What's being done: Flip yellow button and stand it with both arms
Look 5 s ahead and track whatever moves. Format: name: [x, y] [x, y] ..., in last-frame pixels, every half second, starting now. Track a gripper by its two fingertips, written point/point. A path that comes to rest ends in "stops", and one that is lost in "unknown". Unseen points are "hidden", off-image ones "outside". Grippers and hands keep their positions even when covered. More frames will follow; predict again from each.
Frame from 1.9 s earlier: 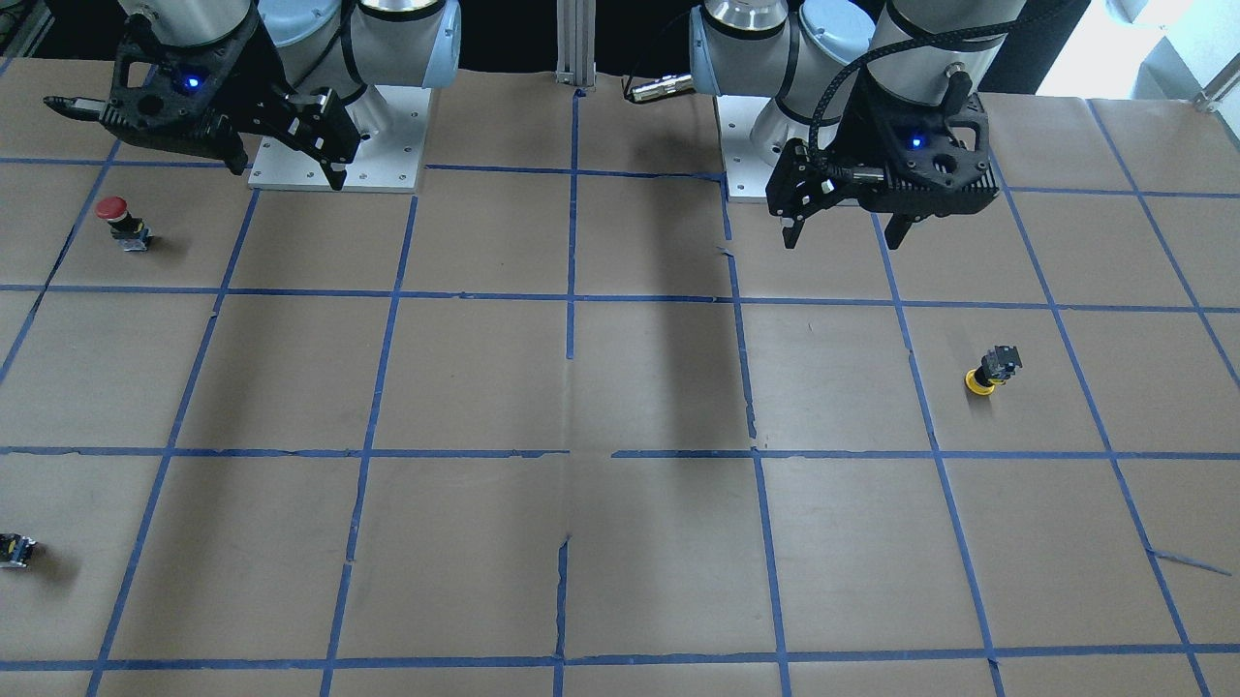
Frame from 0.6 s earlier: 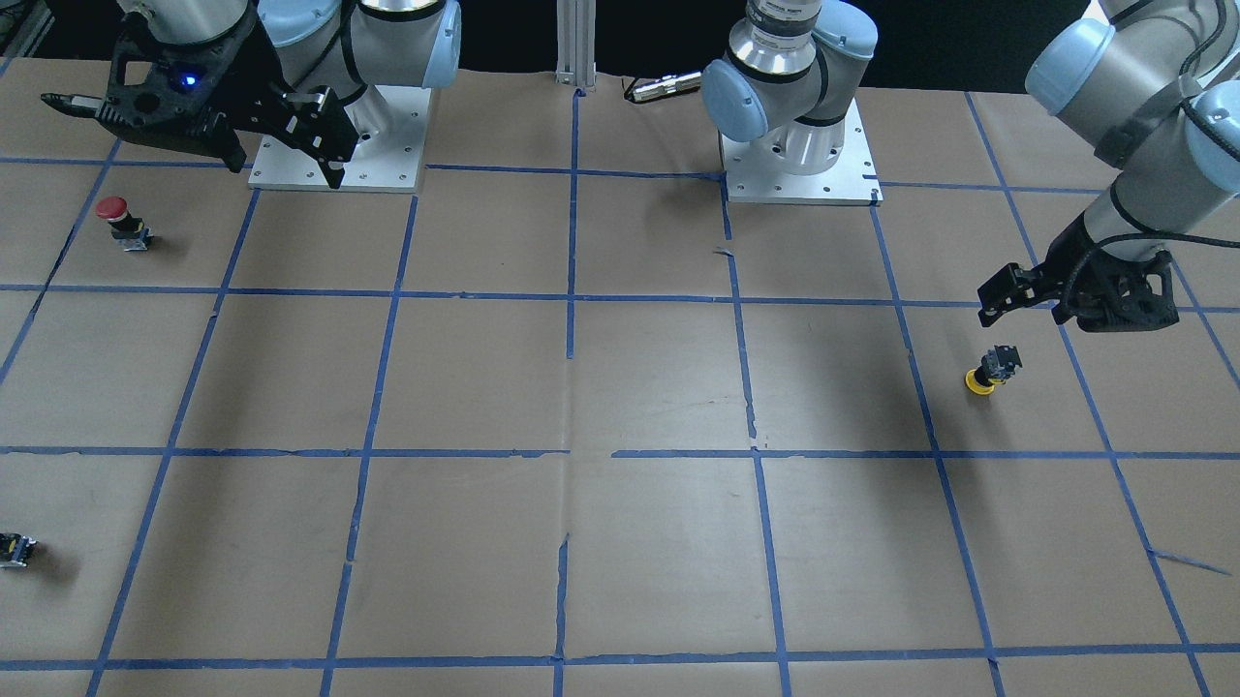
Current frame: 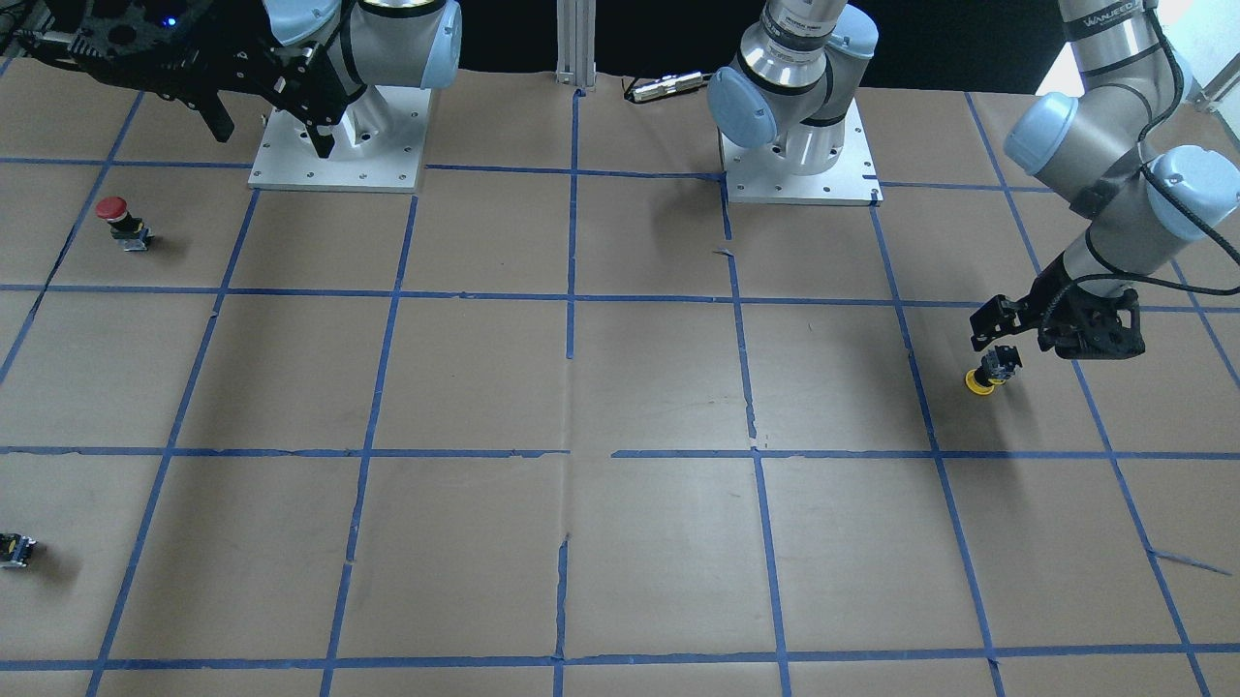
yellow push button: [992, 370] [993, 377] [994, 384] [913, 352] [758, 285] [630, 211] [560, 119] [529, 79] [518, 64] stops
robot's left gripper: [1038, 344]/[976, 344] [1017, 353]/[974, 352] [1018, 370]/[996, 367] [951, 346]/[931, 341] [790, 281]/[774, 271] [633, 205]/[623, 183] [559, 102]/[554, 71] [536, 72]/[532, 38] [532, 66]/[529, 30] stops
robot's right gripper: [325, 152]/[232, 137] [320, 151]/[226, 136] [321, 143]/[229, 125] [321, 156]/[230, 137] [309, 185]/[232, 158] [343, 198]/[303, 166] [392, 160]/[374, 141] [415, 106]/[410, 95] [438, 79]/[435, 67] [461, 69]/[458, 58] [470, 58]/[470, 49]

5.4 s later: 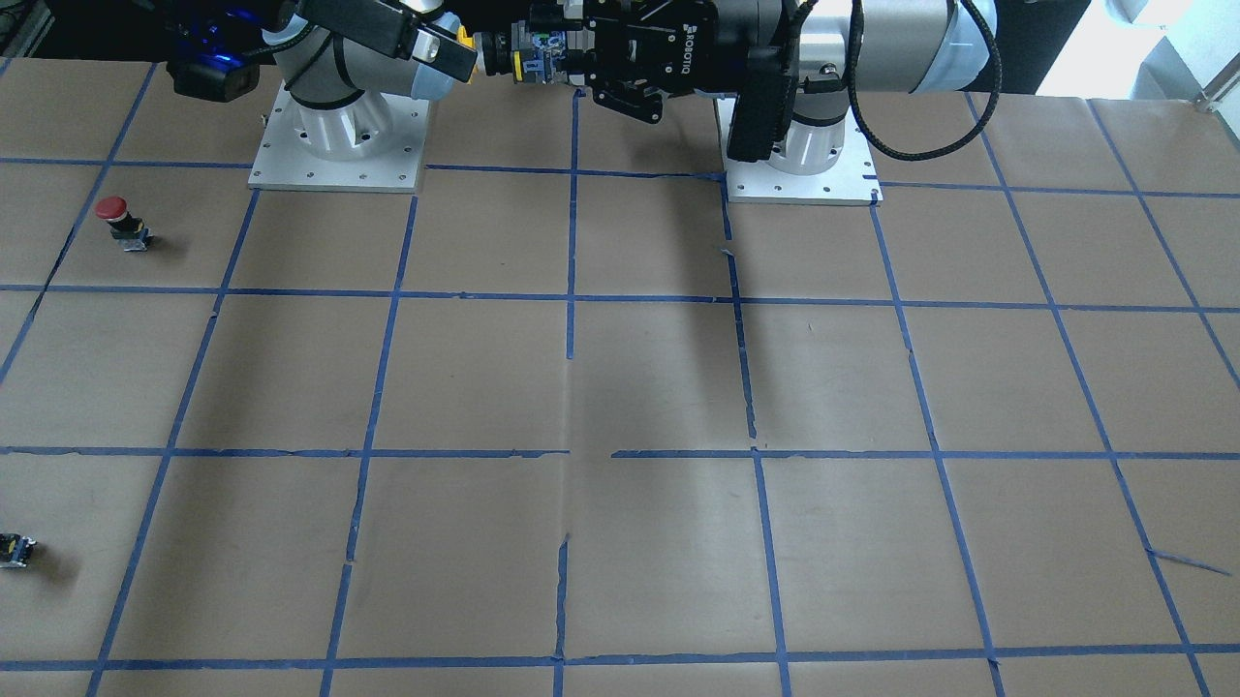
yellow push button: [515, 54] [517, 54] [514, 61] [510, 69] [370, 199] [261, 270] [176, 301] [91, 331] [59, 346] [68, 350] [76, 352]
robot's left gripper: [532, 59]/[529, 22] [532, 57]/[529, 20] [536, 67]/[530, 6] [554, 98]/[541, 0] [601, 215]/[559, 150] [700, 284]/[626, 254] [835, 257]/[748, 261] [866, 233]/[781, 237] [886, 232]/[799, 239] stops
robot's right gripper: [473, 62]/[473, 54] [482, 67]/[482, 61] [482, 68]/[481, 62] [457, 107]/[453, 100] [350, 225]/[342, 214] [209, 287]/[185, 280] [79, 337]/[43, 338] [59, 344]/[22, 352] [76, 339]/[41, 348] [80, 344]/[46, 354] [79, 348]/[46, 357]

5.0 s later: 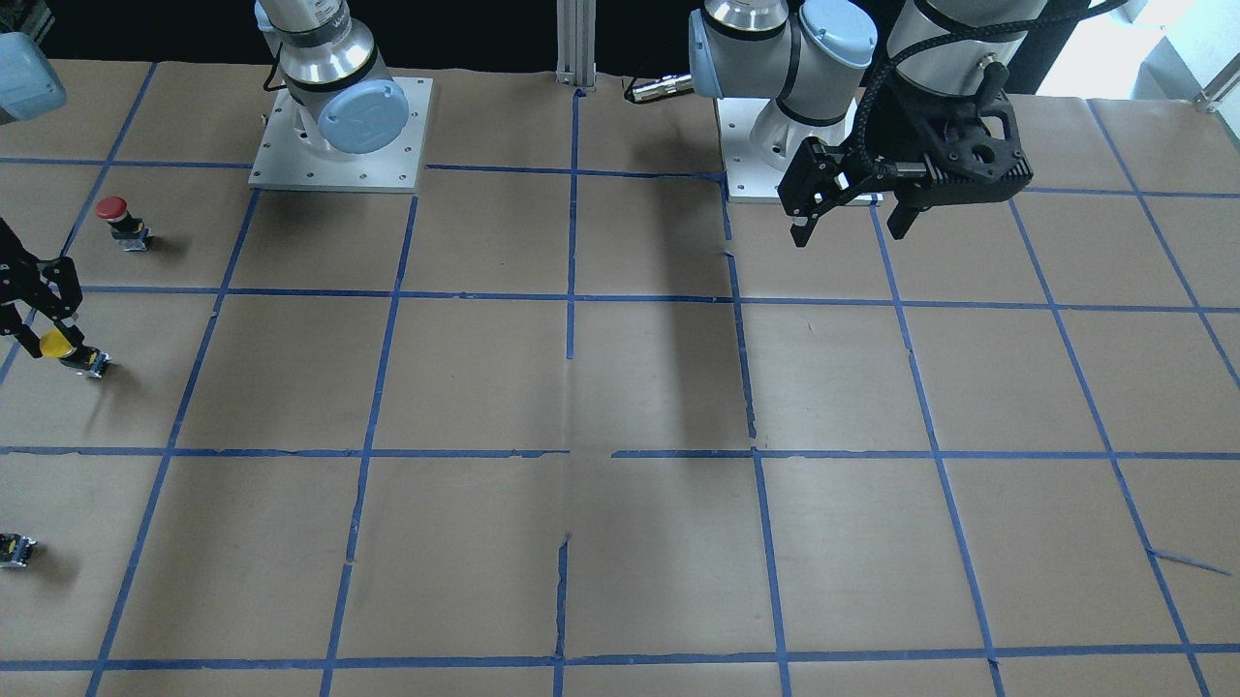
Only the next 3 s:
robot's right gripper: [79, 348]/[46, 357] [92, 334]/[26, 353] [51, 312]/outside [17, 278]/outside [182, 227]/[97, 209] [321, 210]/[231, 197] [306, 204]/[213, 187]

